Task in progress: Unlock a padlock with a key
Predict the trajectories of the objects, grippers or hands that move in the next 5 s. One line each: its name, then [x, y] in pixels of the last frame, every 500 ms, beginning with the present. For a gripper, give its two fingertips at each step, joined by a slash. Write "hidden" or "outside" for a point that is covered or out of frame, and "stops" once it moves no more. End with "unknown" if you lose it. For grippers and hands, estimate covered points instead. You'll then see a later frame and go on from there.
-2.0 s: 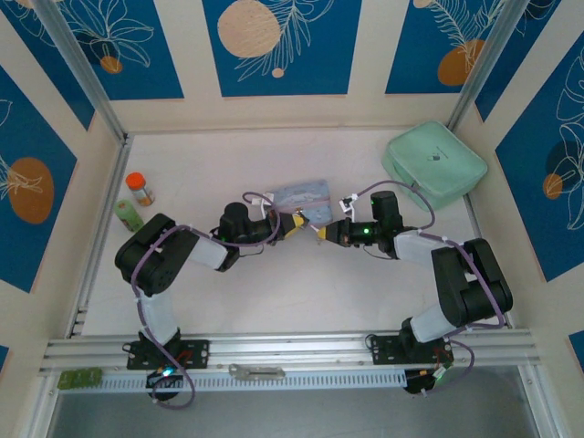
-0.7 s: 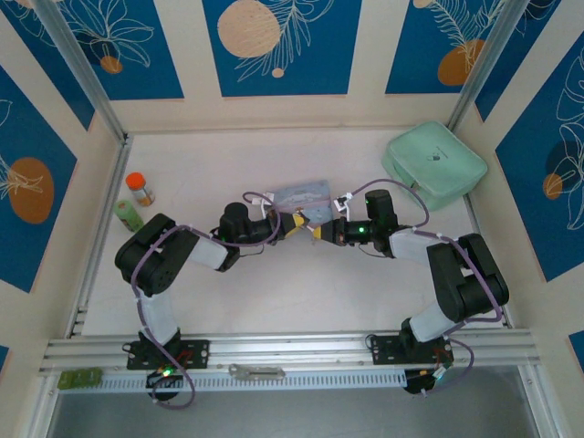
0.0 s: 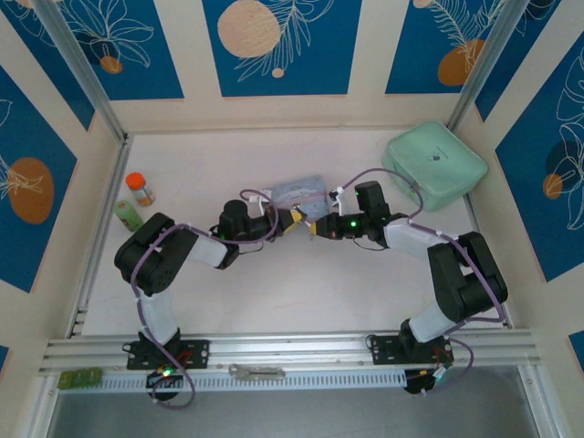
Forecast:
light blue tin box: [298, 202] [300, 199] [302, 196] [301, 196] [303, 198] [301, 198] [301, 197] [301, 191] [300, 184] [300, 181] [300, 189]
small black padlock: [300, 215] [301, 212] [302, 212] [302, 212] [304, 214] [301, 214] [301, 212] [301, 207] [300, 203] [302, 204] [303, 214]
silver keys on ring: [310, 229] [311, 224] [310, 220] [310, 219] [310, 221] [308, 223] [308, 220] [308, 215] [308, 211] [309, 212] [310, 223]
left gripper: [302, 216]/[299, 222] [303, 213]/[301, 219] [304, 212]/[303, 217] [304, 212]/[302, 217] [306, 214]/[303, 219] [304, 216]/[301, 220] [303, 213]/[300, 217] [303, 208]/[300, 213] [303, 204]/[300, 209] [305, 206]/[302, 210] [306, 215]/[303, 219]
right gripper: [309, 227]/[309, 230] [311, 223]/[311, 225] [310, 217]/[310, 220] [307, 216]/[307, 219] [308, 219]/[308, 222] [307, 220]/[308, 223] [306, 217]/[307, 220] [306, 213]/[307, 215] [306, 208]/[307, 211] [309, 208]/[309, 213] [314, 213]/[314, 222]

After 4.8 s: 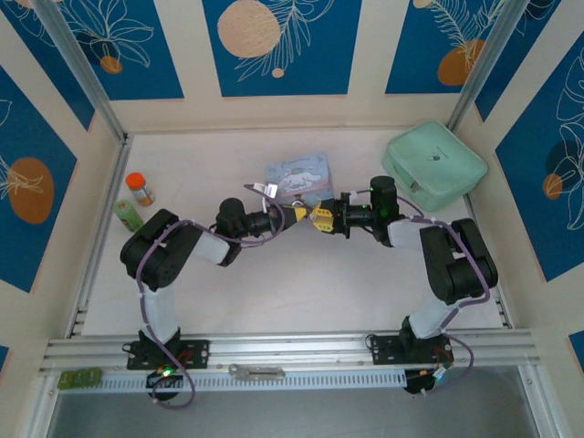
light blue tin box: [299, 182] [301, 197] [301, 205] stops
small black padlock: [304, 210] [302, 218] [301, 224] [300, 229] [298, 232] hidden hidden hidden [300, 229] stops
silver keys on ring: [311, 218] [308, 228] [307, 234] [306, 238] hidden hidden hidden hidden [308, 242] stops
left gripper: [307, 211]/[304, 215] [304, 219]/[302, 223] [302, 224]/[300, 228] [301, 230]/[299, 235] [299, 234]/[297, 239] [298, 235]/[296, 240] [298, 233]/[296, 239] stops
right gripper: [311, 212]/[311, 219] [318, 215]/[318, 226] [319, 217]/[321, 228] [308, 220]/[315, 231] [297, 231]/[306, 248] [295, 232]/[306, 249] [294, 230]/[306, 247] [296, 231]/[306, 247] [301, 233]/[307, 245] stops

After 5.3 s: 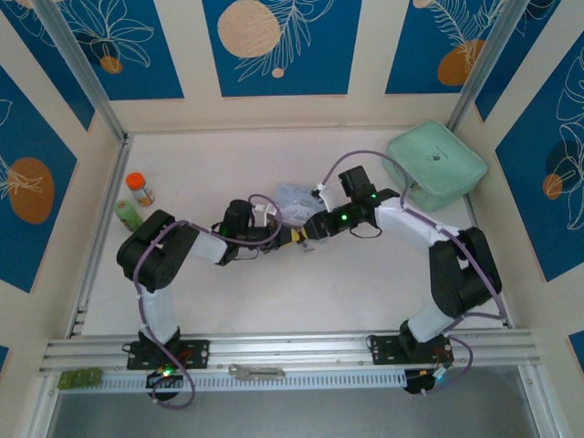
left gripper: [299, 236]/[297, 240] [297, 241]/[295, 244] [294, 241]/[292, 245] [288, 235]/[287, 241] [274, 215]/[263, 235] [270, 212]/[259, 236] [271, 210]/[258, 236] [272, 209]/[257, 236] stops
right gripper: [300, 229]/[305, 238] [308, 220]/[313, 230] [299, 230]/[305, 240] [293, 238]/[300, 250] [288, 245]/[297, 256] [288, 240]/[296, 249] [291, 241]/[296, 248] [295, 239]/[299, 244] [297, 235]/[301, 239] [296, 230]/[300, 234] [290, 225]/[294, 229]

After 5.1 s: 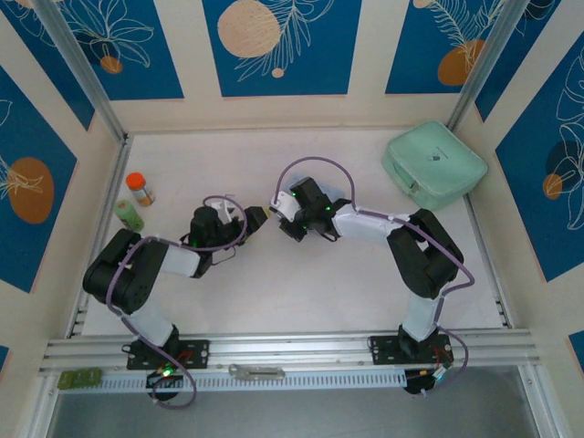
silver keys on ring: hidden hidden [336, 236] [371, 235] [360, 241] stops
left gripper: [272, 211]/[253, 236] [254, 208]/[230, 227] [245, 206]/[217, 225] [246, 207]/[219, 225] [248, 207]/[221, 225] [245, 207]/[217, 224] [226, 205]/[188, 211] [212, 207]/[167, 206] [208, 212]/[162, 212] stops
right gripper: [288, 224]/[292, 228] [291, 219]/[295, 224] [332, 222]/[334, 227] [368, 224]/[370, 228] [359, 232]/[362, 235] [352, 222]/[366, 229] [362, 212]/[391, 220] [372, 207]/[409, 213] [375, 203]/[417, 207] stops

